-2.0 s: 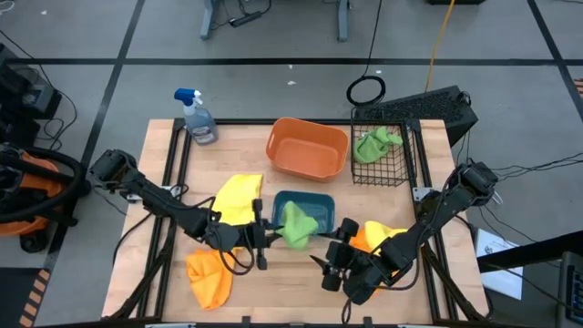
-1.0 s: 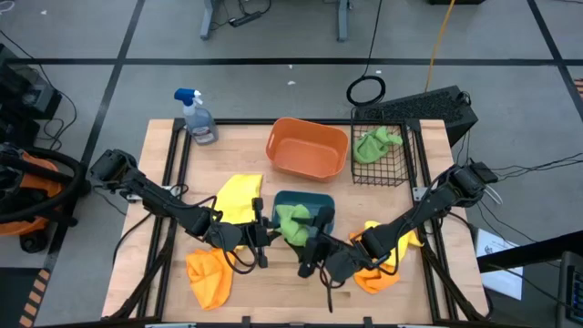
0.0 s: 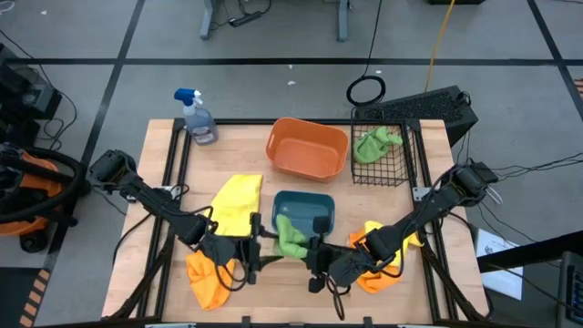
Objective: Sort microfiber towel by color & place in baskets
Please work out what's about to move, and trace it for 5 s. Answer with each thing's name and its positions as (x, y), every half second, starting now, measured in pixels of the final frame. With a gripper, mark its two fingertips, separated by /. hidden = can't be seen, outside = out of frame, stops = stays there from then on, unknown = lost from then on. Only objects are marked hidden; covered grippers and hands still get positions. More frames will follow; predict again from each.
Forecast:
green towel: (291, 237) (314, 211) (357, 159) (378, 144) (380, 149) (379, 157) (378, 160) (376, 160) (375, 161) stops
robot's left gripper: (285, 238)/(283, 255) (274, 242)/(273, 263) (269, 242)/(268, 264) (272, 231)/(272, 253) stops
robot's right gripper: (290, 250)/(290, 247) (306, 236)/(306, 233) (356, 161)/(358, 159) (376, 146)/(378, 144) (369, 159)/(370, 158) (366, 159)/(368, 157) (368, 165)/(378, 155) (371, 168)/(384, 159) (372, 172)/(386, 164) (378, 171)/(382, 169) (374, 170)/(378, 167)

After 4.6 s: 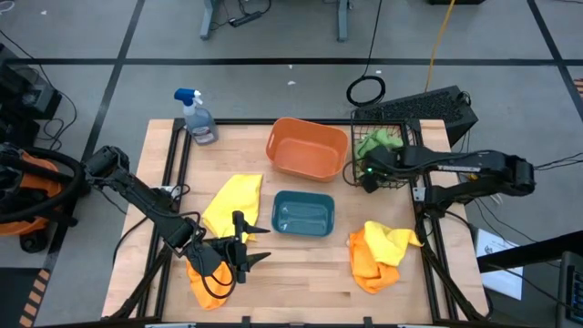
yellow towel: (234, 208) (234, 208) (234, 208) (234, 208) (234, 208) (234, 208) (235, 211) (236, 214) (238, 220) (243, 235) (242, 253)
robot's left gripper: (270, 231)/(271, 252) (270, 231)/(270, 252) (264, 226)/(267, 247) (250, 202)/(258, 219) (247, 213)/(257, 227) (232, 209)/(245, 218) (234, 213)/(247, 222) (237, 219)/(238, 219) (234, 227)/(234, 227) (237, 241)/(237, 242) (231, 258)/(231, 259)
robot's right gripper: (378, 171)/(379, 170) (375, 169)/(381, 165) (366, 175)/(374, 168) (339, 231)/(342, 218) (332, 252)/(334, 238) (331, 251)/(333, 238) (330, 247)/(332, 234) (330, 247)/(332, 234) (317, 257)/(319, 243) (278, 256)/(280, 237) (251, 262)/(252, 241)

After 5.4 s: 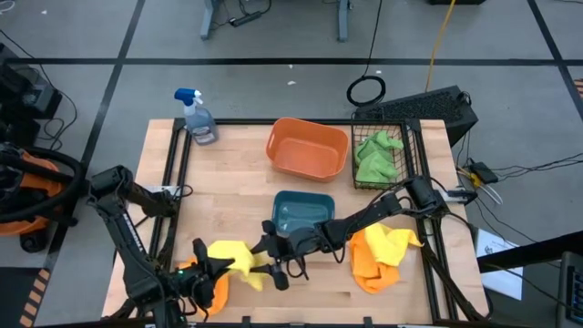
yellow towel: (237, 261) (244, 267) (245, 271) (246, 275) (243, 272) (243, 268) (247, 266) (253, 266) (255, 266) (255, 270) (262, 277)
orange towel: (204, 283) (203, 277) (204, 276) stops
robot's left gripper: (235, 262)/(235, 262) (245, 268)/(245, 268) (240, 272)/(240, 272) (240, 278)/(240, 278) (254, 279)/(254, 280) (256, 284)/(256, 284) (255, 285)/(255, 285) (254, 279)/(254, 280) (251, 279)/(251, 279) (251, 277)/(251, 278) (262, 286)/(262, 287)
robot's right gripper: (246, 271)/(244, 257) (255, 278)/(252, 265) (274, 285)/(266, 263) (278, 296)/(264, 276) (255, 291)/(244, 269) (250, 286)/(243, 263) (254, 272)/(256, 253) (265, 279)/(267, 261) (274, 291)/(278, 270) (278, 303)/(277, 278) (265, 295)/(259, 269)

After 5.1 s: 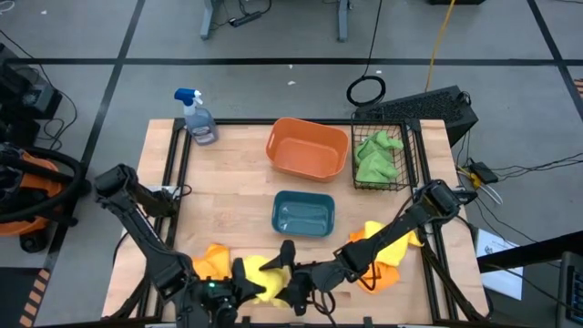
yellow towel: (264, 278) (269, 284) (272, 262) (288, 242) (302, 231) (309, 224) (312, 216) (307, 215) (302, 216) stops
robot's left gripper: (265, 292)/(265, 292) (271, 299)/(271, 300) (265, 288)/(261, 310) (251, 272)/(255, 295) (252, 265)/(258, 287) (258, 251)/(264, 271) (257, 248)/(263, 266) stops
robot's right gripper: (265, 294)/(259, 270) (264, 286)/(263, 280) (273, 260)/(273, 258) (297, 242)/(298, 241) (308, 242)/(308, 241) (313, 233)/(313, 231) (315, 205)/(315, 204) (309, 204)/(309, 203) (303, 210)/(303, 209) (298, 216)/(301, 207) (299, 217)/(302, 203)

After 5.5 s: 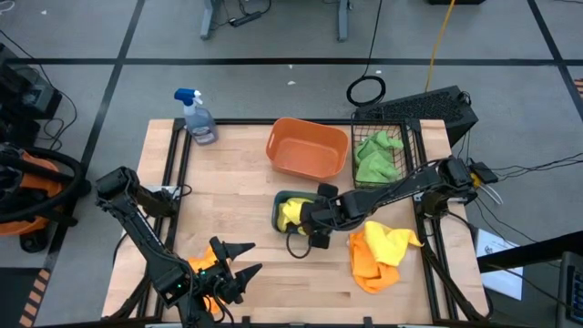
robot's left gripper: (256, 245)/(262, 264) (256, 245)/(262, 264) (256, 245)/(262, 264) (256, 246)/(262, 266) (257, 246)/(262, 266) (257, 246)/(262, 266) (258, 245)/(263, 265) (260, 246)/(265, 266) (260, 246)/(265, 266) (270, 239)/(274, 261) (274, 238)/(277, 260)
robot's right gripper: (311, 217)/(312, 213) (308, 220)/(308, 220) (308, 220)/(308, 219) (301, 217)/(301, 216) (302, 218)/(302, 218) (304, 212)/(304, 212) (304, 213)/(304, 212) (310, 218)/(310, 218) (356, 260)/(357, 257) (377, 260)/(386, 247) (378, 262)/(389, 247)

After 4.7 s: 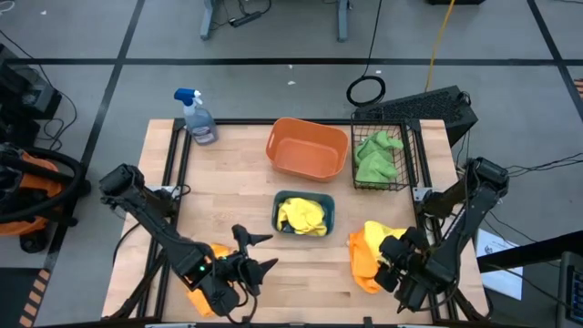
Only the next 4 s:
yellow towel: (390, 242) (389, 241) (387, 240) (387, 240) (387, 237) (374, 237) (338, 249) (319, 262) (310, 271)
orange towel: (372, 262) (371, 262) (371, 261) (371, 261) (370, 261) (366, 262) (359, 260) stops
robot's left gripper: (273, 236)/(277, 258) (274, 240)/(277, 263) (281, 242)/(282, 264) (286, 245)/(286, 268) (286, 246)/(286, 268) (288, 247)/(289, 270) (301, 259)/(300, 283) (307, 261)/(305, 284) (307, 272)/(301, 285)
robot's right gripper: (379, 260)/(390, 245) (377, 260)/(389, 245) (376, 257)/(388, 244) (374, 258)/(384, 243) (384, 245)/(390, 239) (373, 245)/(373, 244) (347, 257)/(347, 257) (332, 266)/(332, 266) (314, 274)/(314, 271)

